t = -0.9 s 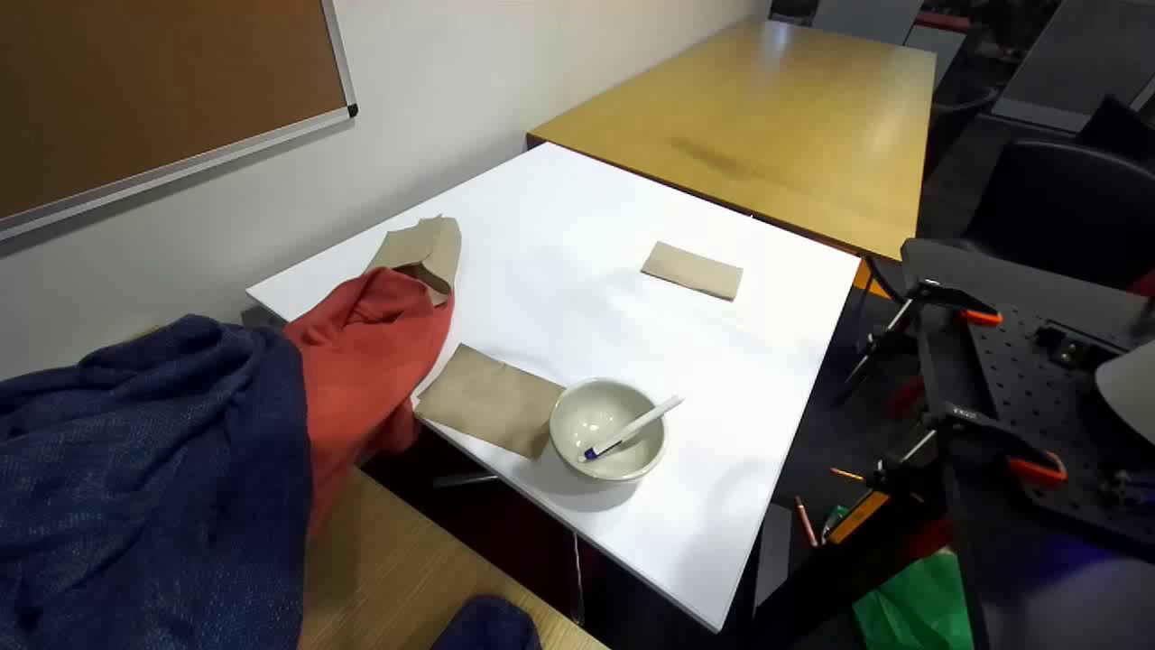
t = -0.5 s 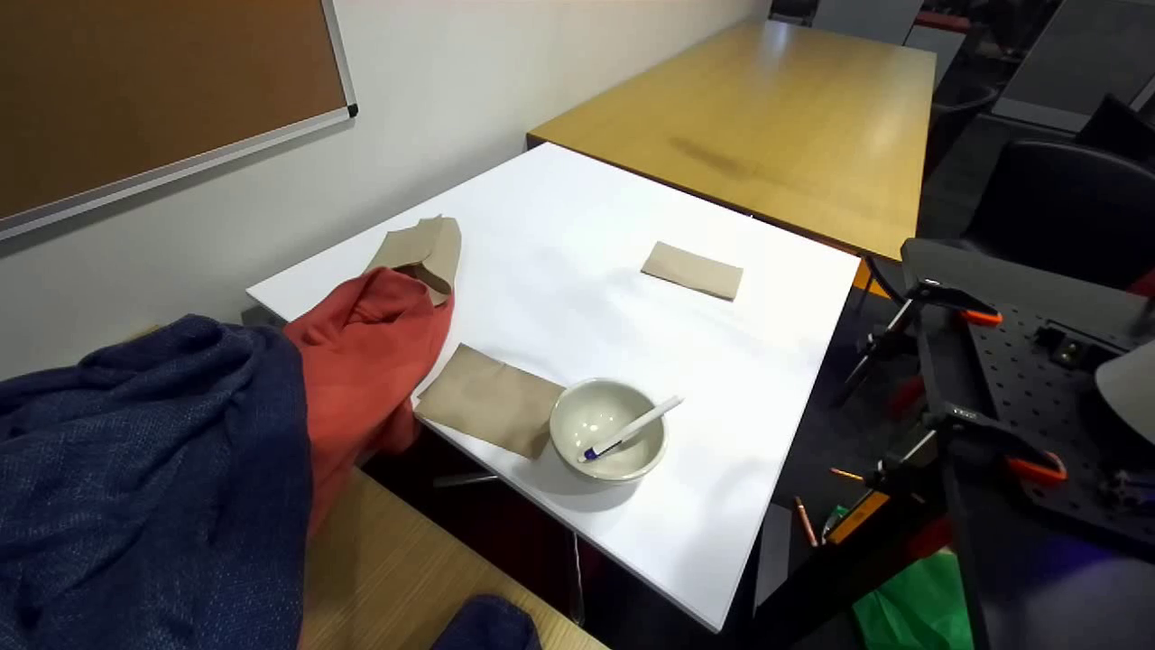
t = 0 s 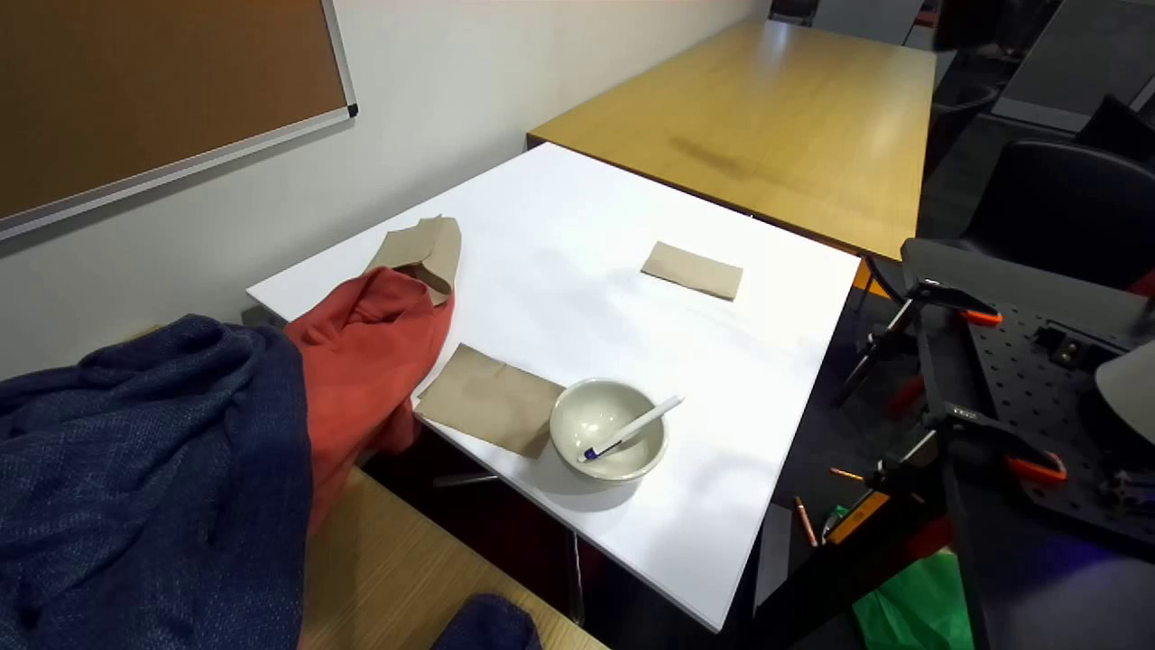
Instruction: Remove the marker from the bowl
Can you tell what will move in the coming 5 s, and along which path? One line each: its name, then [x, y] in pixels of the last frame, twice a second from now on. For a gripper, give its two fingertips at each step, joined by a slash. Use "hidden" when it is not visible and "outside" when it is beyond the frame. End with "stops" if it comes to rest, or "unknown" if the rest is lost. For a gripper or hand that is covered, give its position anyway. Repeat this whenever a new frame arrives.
gripper: outside/[953, 40] [795, 123]/[817, 198] [715, 216]/[735, 292] [687, 280]/[711, 362] [686, 284]/[709, 365] [664, 315]/[688, 393] [640, 355]/[670, 430] [631, 383]/[649, 427] [626, 391]/[641, 431] [625, 406]/[638, 441] [626, 418]/[636, 447]

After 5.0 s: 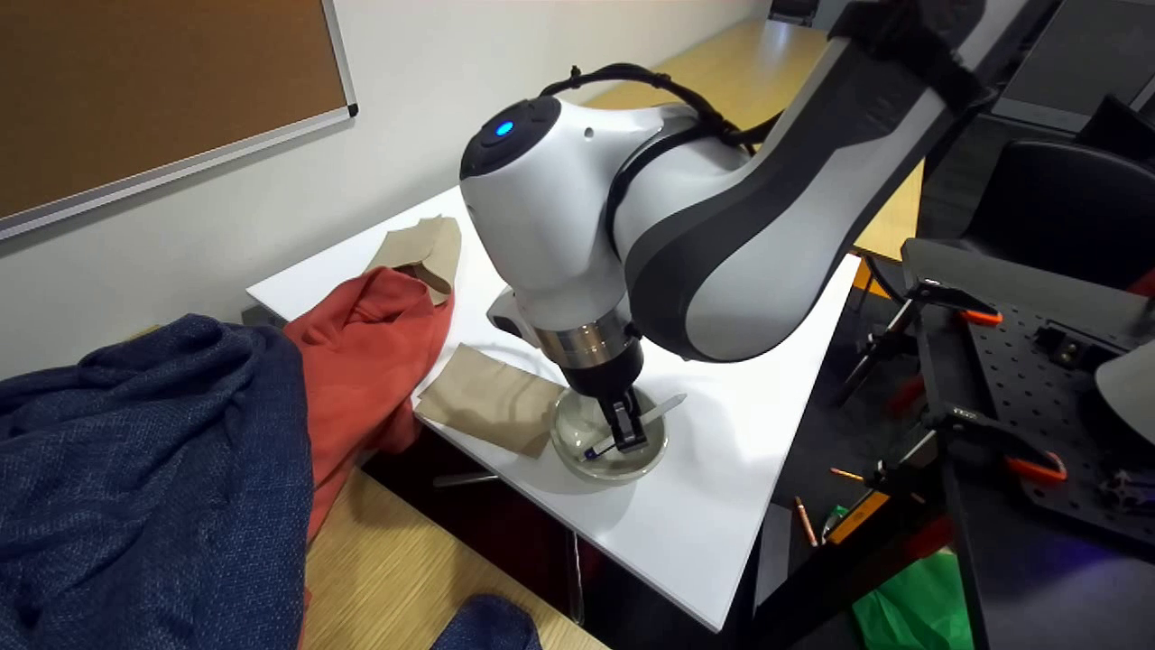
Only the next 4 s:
white marker with blue cap: [633, 428] [636, 429] [626, 419] [631, 343] [636, 276] [640, 264] [642, 285] [650, 313] [641, 345]
gripper: [626, 418]/[636, 447] [627, 431]/[630, 438] [615, 420]/[618, 428] [611, 338]/[611, 347] [628, 271]/[625, 278] [634, 257]/[630, 263] [636, 274]/[632, 279] [646, 309]/[642, 314] [648, 311]/[636, 325]

